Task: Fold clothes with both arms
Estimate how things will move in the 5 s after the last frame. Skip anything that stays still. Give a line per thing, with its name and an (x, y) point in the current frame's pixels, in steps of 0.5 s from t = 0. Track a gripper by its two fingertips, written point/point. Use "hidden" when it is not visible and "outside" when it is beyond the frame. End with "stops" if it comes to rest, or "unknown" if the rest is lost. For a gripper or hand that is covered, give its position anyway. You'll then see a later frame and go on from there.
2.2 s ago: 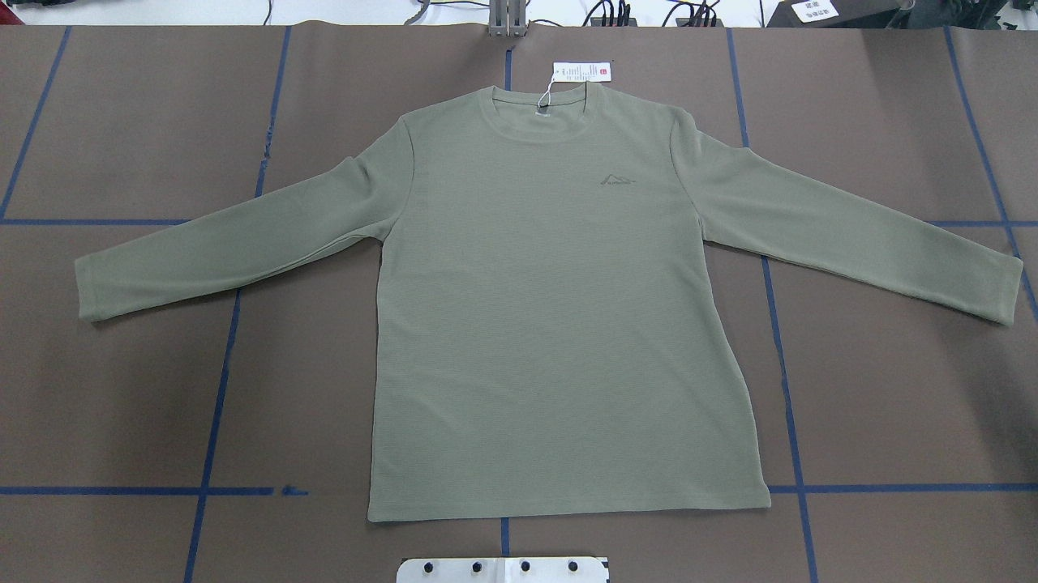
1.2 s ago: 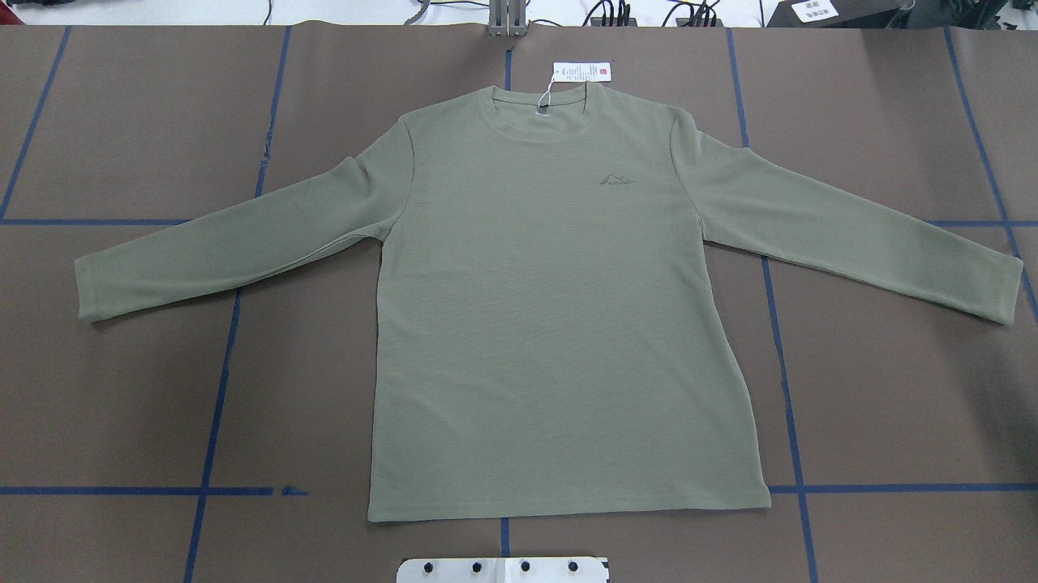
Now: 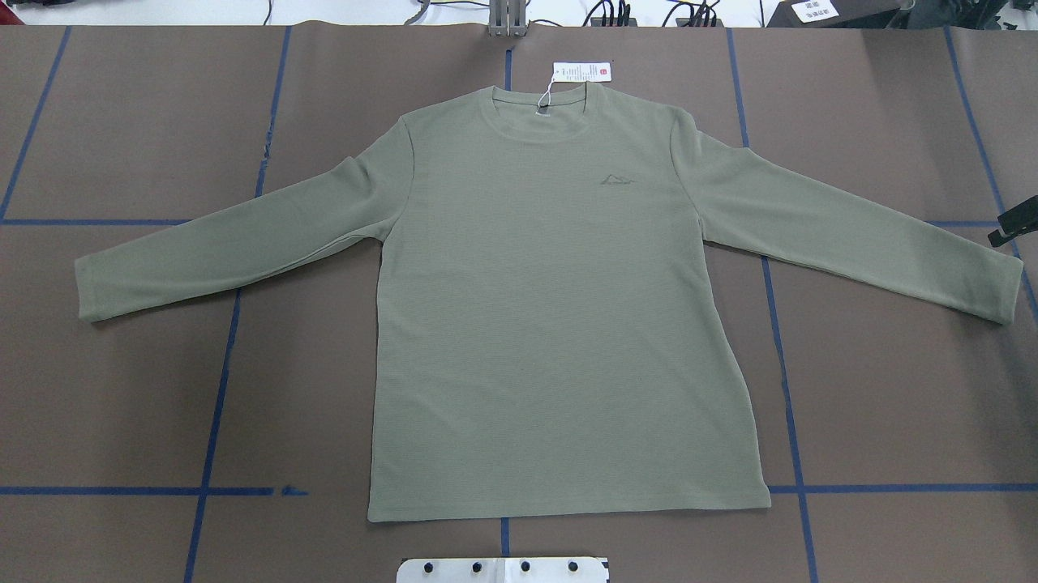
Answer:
green long-sleeve shirt: (551, 296) (551, 296) (551, 296) (551, 296) (551, 296) (545, 296) (536, 297) (525, 300) (514, 303) stops
robot's left gripper: outside outside outside outside outside outside outside outside outside outside outside/(23, 188)
robot's right gripper: (995, 243)/outside (1000, 252)/outside (1001, 257)/outside (998, 260)/(1030, 267) (1009, 263)/(1010, 263) (979, 233)/(981, 233) (843, 186)/(845, 187) (614, 128)/(615, 129) (428, 157)/(430, 158) (375, 182)/(382, 185) (344, 172)/(390, 190)

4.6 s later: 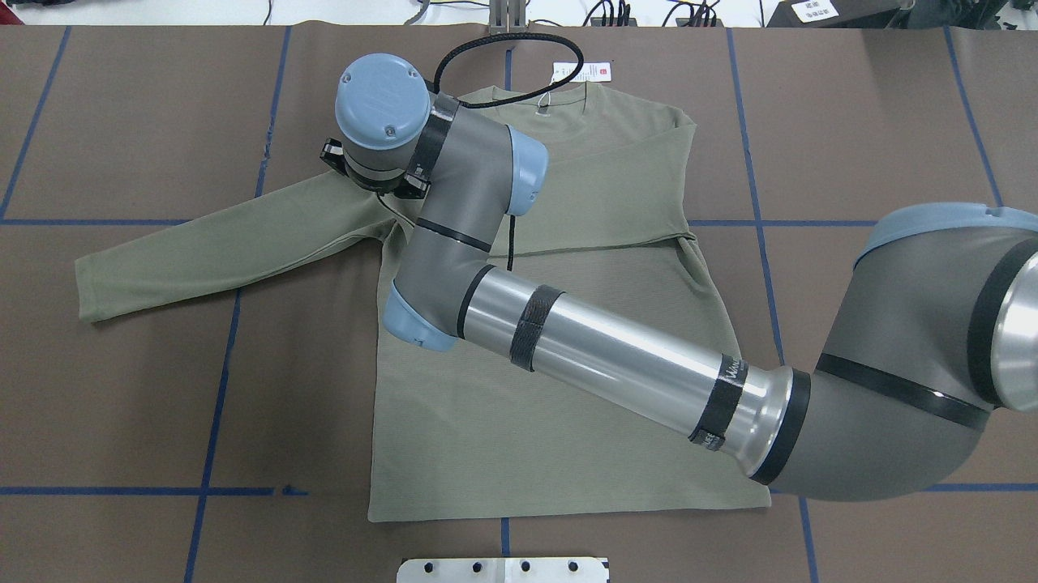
green long-sleeve shirt: (511, 303) (511, 303) (511, 303) (511, 303) (511, 303) (511, 303) (511, 303) (514, 303) (523, 303) (532, 303) (541, 304)
robot's left gripper: outside outside/(43, 198) (24, 228)/(70, 231) (51, 250)/(90, 250) (68, 258)/(99, 259) (74, 264)/(93, 264) (75, 266)/(92, 266) (89, 264)/(90, 264) (151, 215)/(152, 215) (289, 159)/(290, 158) (439, 129)/(440, 128)
robot's right gripper: (369, 183)/(383, 189) (345, 163)/(404, 187) (485, 143)/(542, 170) (578, 146)/(635, 168) (584, 148)/(641, 170) (581, 150)/(637, 172) (580, 149)/(637, 171) (580, 145)/(637, 168) (666, 134)/(722, 160) (791, 126)/(845, 150) (841, 125)/(895, 150)

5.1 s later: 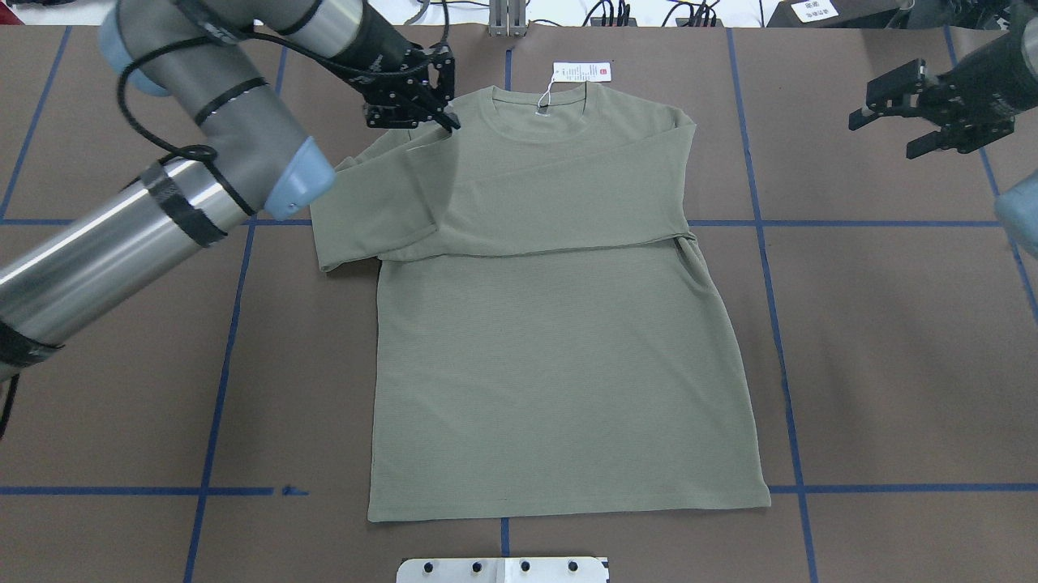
robot's left gripper: (459, 128)/(460, 127) (599, 166)/(600, 165) (635, 189)/(637, 188) (639, 184)/(664, 164) (542, 187)/(589, 155) (415, 198)/(463, 179) (367, 213)/(414, 197) (368, 212)/(415, 197) (360, 216)/(408, 201) stops
robot's right gripper: (852, 126)/(906, 151) (909, 135)/(963, 160) (917, 133)/(971, 159) (915, 134)/(969, 160) (841, 196)/(899, 221) (729, 283)/(787, 313) (700, 370)/(755, 405) (719, 430)/(766, 468) (729, 453)/(773, 490) (735, 461)/(778, 496) (739, 472)/(777, 504)

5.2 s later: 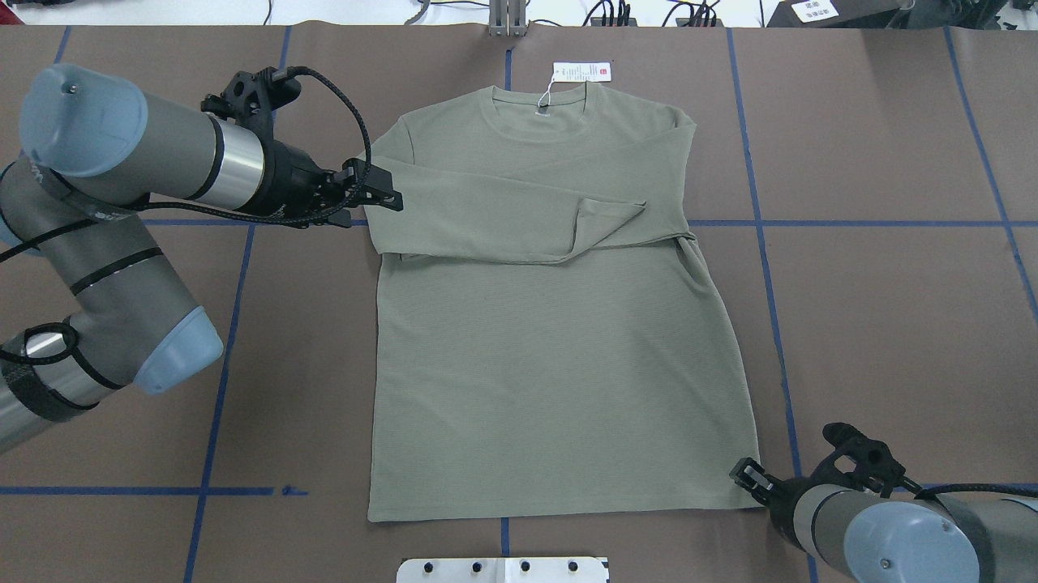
green long-sleeve shirt: (551, 308) (551, 308) (551, 308) (551, 308) (551, 308) (551, 308) (551, 308) (552, 307) (555, 306) (546, 269) (544, 226)
robot's left gripper: (353, 219)/(400, 204) (349, 222)/(396, 206) (336, 237)/(383, 217) (318, 371)/(364, 347) (312, 446)/(361, 421) (343, 502)/(389, 480) (358, 518)/(392, 502) (384, 514)/(386, 513) (403, 513)/(405, 512) (384, 363)/(386, 362) (361, 244)/(362, 243)
robot's right gripper: (741, 477)/(777, 506) (754, 491)/(762, 497) (751, 496)/(752, 498) (746, 489)/(747, 490) (744, 482)/(745, 484) (744, 481)/(745, 482) (745, 481)/(747, 482) (746, 480)/(748, 482) (758, 475)/(760, 476) (734, 372)/(736, 374) (707, 209)/(709, 211)

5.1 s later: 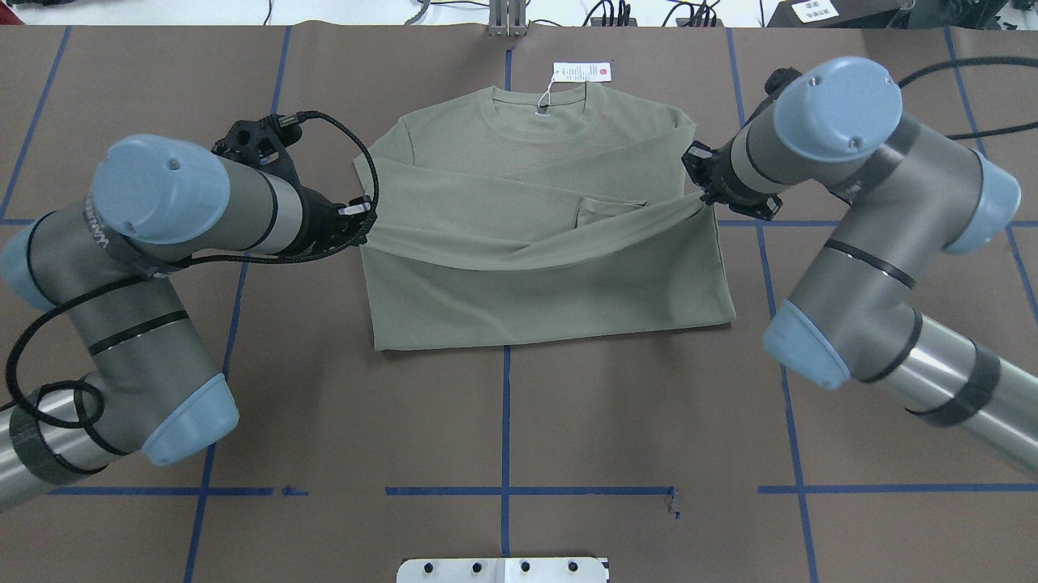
green long-sleeve shirt: (543, 222) (538, 207) (537, 201) stops
robot's left gripper: (360, 237)/(361, 236) (355, 176)/(356, 176) (353, 159)/(354, 158) (350, 160)/(351, 159) (344, 162)/(355, 157) (331, 160)/(359, 149) stops
robot's right gripper: (706, 198)/(707, 199) (676, 124)/(677, 125) (672, 118)/(673, 119) (672, 120)/(673, 121) (671, 120)/(672, 121) (674, 112)/(676, 113) (678, 111)/(679, 112) (664, 100)/(684, 114) (682, 158)/(713, 184) (699, 229)/(730, 258) (701, 254)/(731, 283)

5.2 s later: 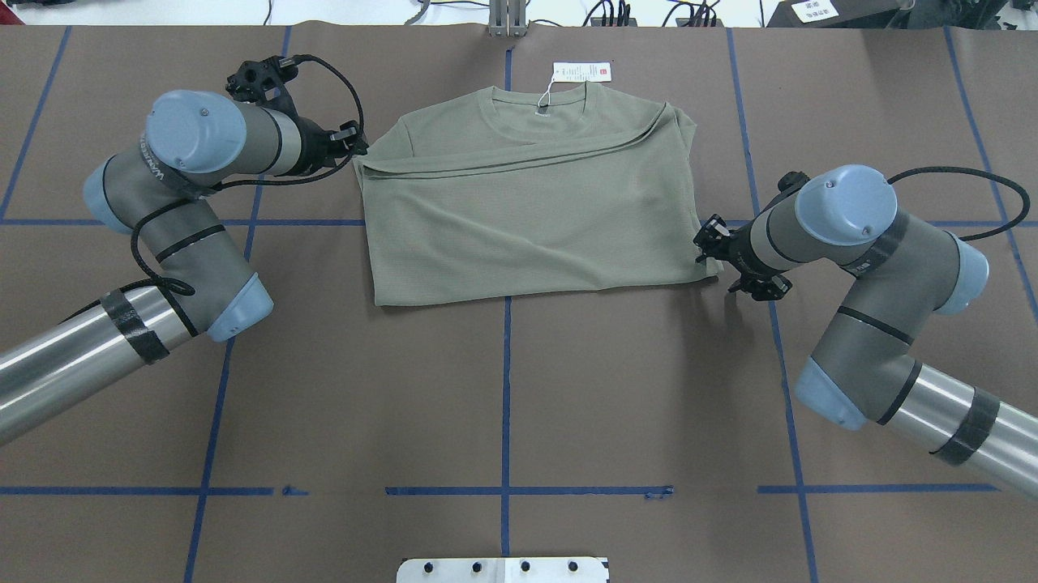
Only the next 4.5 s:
green long-sleeve shirt: (537, 198) (547, 203) (558, 209) (593, 272) (628, 337) (650, 377) (650, 377) (649, 377) (627, 368) (563, 338)
robot's left gripper: (336, 160)/(364, 149) (337, 161)/(365, 149) (342, 163)/(370, 152) (353, 188)/(381, 176) (404, 265)/(433, 245) (433, 341)/(465, 316) (426, 356)/(458, 332) (428, 353)/(454, 334) (409, 308)/(410, 308) (358, 203)/(359, 203)
robot's right gripper: (702, 258)/(731, 285) (711, 268)/(720, 276) (750, 292)/(751, 293) (776, 388)/(777, 389) (758, 552)/(760, 554) outside (741, 482)/(799, 537) (742, 468)/(802, 526) (744, 464)/(803, 522) (747, 447)/(805, 505)

